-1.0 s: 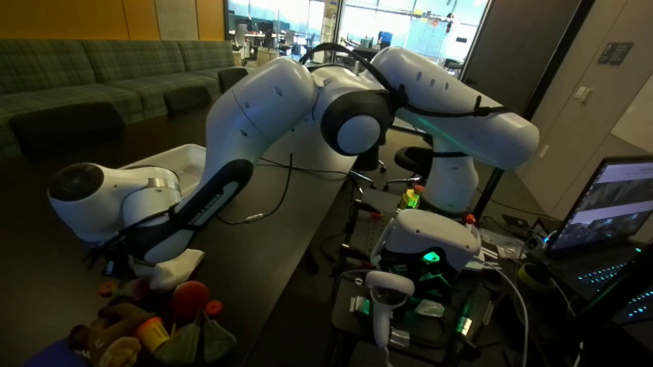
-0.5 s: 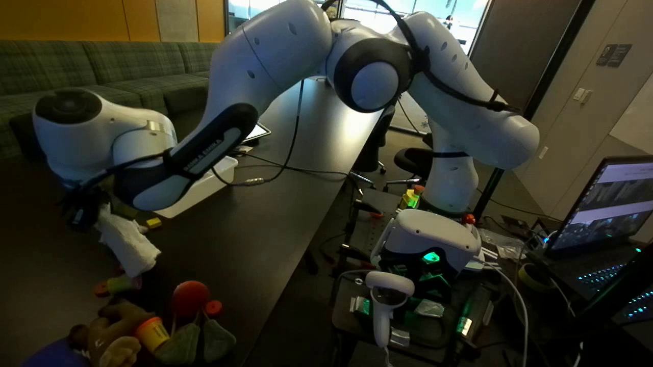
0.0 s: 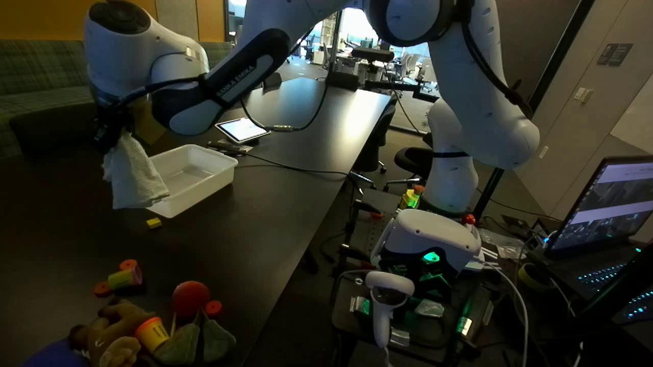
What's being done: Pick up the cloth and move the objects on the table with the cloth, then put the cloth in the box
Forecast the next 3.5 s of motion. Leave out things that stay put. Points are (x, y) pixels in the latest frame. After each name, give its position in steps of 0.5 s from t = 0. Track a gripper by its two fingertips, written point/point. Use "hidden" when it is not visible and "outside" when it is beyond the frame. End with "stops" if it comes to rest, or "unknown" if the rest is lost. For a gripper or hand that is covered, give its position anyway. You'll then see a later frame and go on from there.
white cloth: (133, 174) (152, 171) (172, 167) (188, 165) (189, 172) (190, 177) stops
gripper: (120, 141)/(113, 147) (156, 116)/(149, 121) (178, 126)/(171, 129) (195, 140)/(183, 144) (191, 139)/(168, 151) (202, 150)/(184, 169) (233, 158)/(221, 180) (273, 154)/(265, 176)

